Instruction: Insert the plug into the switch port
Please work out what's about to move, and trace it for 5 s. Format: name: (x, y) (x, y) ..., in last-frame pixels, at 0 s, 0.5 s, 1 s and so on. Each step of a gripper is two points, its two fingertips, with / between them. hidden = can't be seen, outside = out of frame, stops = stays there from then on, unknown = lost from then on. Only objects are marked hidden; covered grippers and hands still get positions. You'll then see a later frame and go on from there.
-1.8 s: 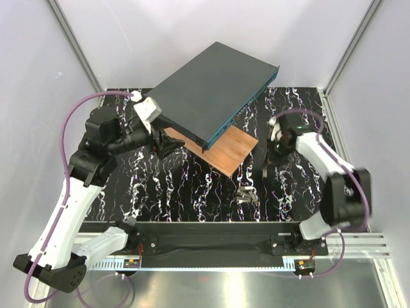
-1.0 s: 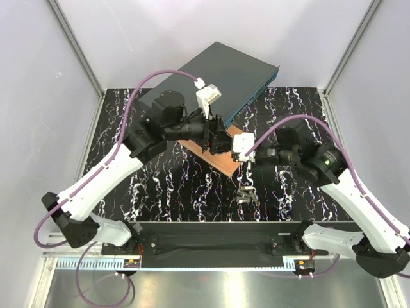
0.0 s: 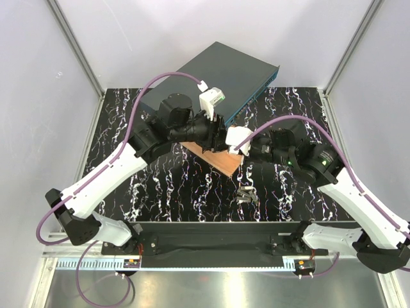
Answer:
small silver transceiver plug: hidden hidden hidden hidden hidden hidden (237, 139) (238, 142) (239, 144) (239, 142) (257, 128)
robot's left gripper: (232, 140)/(237, 144) (236, 141)/(241, 145) (238, 141)/(242, 145) (239, 139)/(243, 142) (240, 140)/(242, 142) (240, 141)/(240, 141) (231, 131)/(231, 131) (232, 137)/(232, 137) (233, 138)/(233, 138) (231, 137)/(232, 138) (189, 72)/(201, 79)
robot's right gripper: (236, 145)/(236, 145) (242, 142)/(242, 142) (242, 141)/(242, 141) (242, 141)/(242, 141) (241, 142)/(241, 142) (239, 145)/(241, 140) (248, 151)/(257, 126) (246, 158)/(251, 135) (240, 153)/(242, 142) (242, 145)/(242, 143) (264, 132)/(266, 131)

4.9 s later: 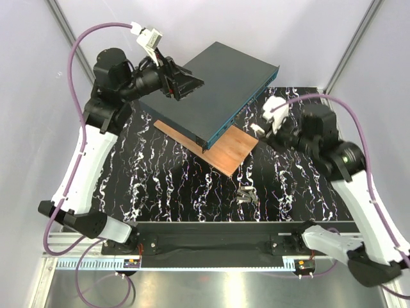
small silver transceiver plug: (258, 129) (254, 124) (251, 119) (248, 116) (246, 116) (246, 117) stops
robot's left gripper: (192, 73)/(204, 80) (192, 96)/(195, 98) (198, 102)/(199, 103) stops
robot's right gripper: (260, 136)/(262, 134) (259, 130)/(260, 129) (252, 126)/(253, 125) (248, 123)/(249, 122) (247, 124)/(248, 123) stops

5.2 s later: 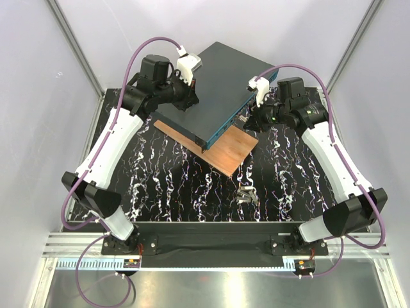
robot's right gripper: (245, 126)/(246, 125) (243, 124)/(244, 123) (242, 123)/(243, 122) (241, 123)/(242, 122) (239, 120)/(240, 119) (236, 125)/(244, 115) (250, 131)/(255, 124) (248, 120)/(248, 120) (242, 115)/(242, 115) (245, 117)/(245, 117) (246, 123)/(246, 123)

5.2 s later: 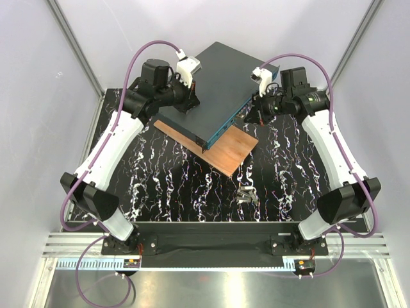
robot's left gripper: (199, 102)/(199, 102) (200, 102)/(200, 102) (200, 102)/(200, 102) (199, 101)/(199, 101) (172, 85)/(183, 95) (204, 150)/(204, 168) (222, 198)/(218, 212) (242, 202)/(241, 209) (242, 197)/(241, 204) (246, 200)/(245, 205) (247, 203)/(247, 203)
robot's right gripper: (245, 121)/(245, 121) (241, 118)/(241, 118) (240, 118)/(240, 118) (240, 118)/(241, 118) (257, 132)/(272, 122) (280, 154)/(297, 146) (283, 180)/(296, 172) (287, 162)/(301, 158) (287, 155)/(301, 154) (291, 150)/(305, 149) (293, 148)/(305, 148)

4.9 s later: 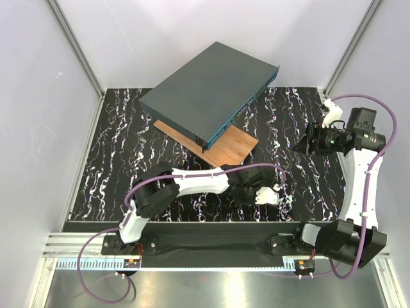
small silver transceiver plug: hidden (265, 182) (270, 163) (276, 143) (281, 124) (281, 122) (280, 121) (281, 119) (287, 136) (283, 150) (283, 143)
robot's left gripper: (246, 204)/(246, 204) (262, 181)/(262, 182) (273, 143)/(273, 144) (278, 129)/(278, 130) (280, 126)/(281, 126) (280, 122)/(280, 122) (279, 121)/(280, 123) (258, 111)/(265, 121) (251, 124)/(261, 138) (251, 151)/(259, 161) (267, 139)/(275, 139)
robot's right gripper: (294, 149)/(306, 148) (284, 149)/(292, 142) (277, 147)/(282, 131) (275, 144)/(277, 131) (274, 138)/(275, 129) (273, 132)/(273, 128) (273, 131)/(273, 131) (276, 124)/(276, 124) (290, 134)/(290, 134) (286, 145)/(286, 145) (287, 135)/(287, 135)

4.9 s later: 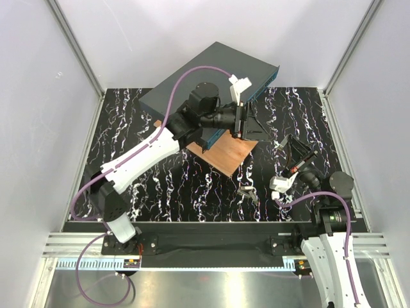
small silver transceiver plug: (283, 143) (283, 141) (282, 142) (270, 144) (258, 164) (260, 174) (262, 173) stops
robot's left gripper: (264, 136)/(271, 138) (274, 148)/(281, 147) (283, 151)/(284, 150) (266, 152)/(267, 152) (253, 175)/(253, 175) (255, 182)/(255, 182) (257, 181)/(257, 181) stops
robot's right gripper: (287, 136)/(287, 136) (286, 135)/(286, 135) (286, 136)/(286, 136) (284, 154)/(292, 136) (275, 167)/(276, 149) (271, 170)/(269, 155) (269, 174)/(267, 161) (267, 173)/(265, 165) stops

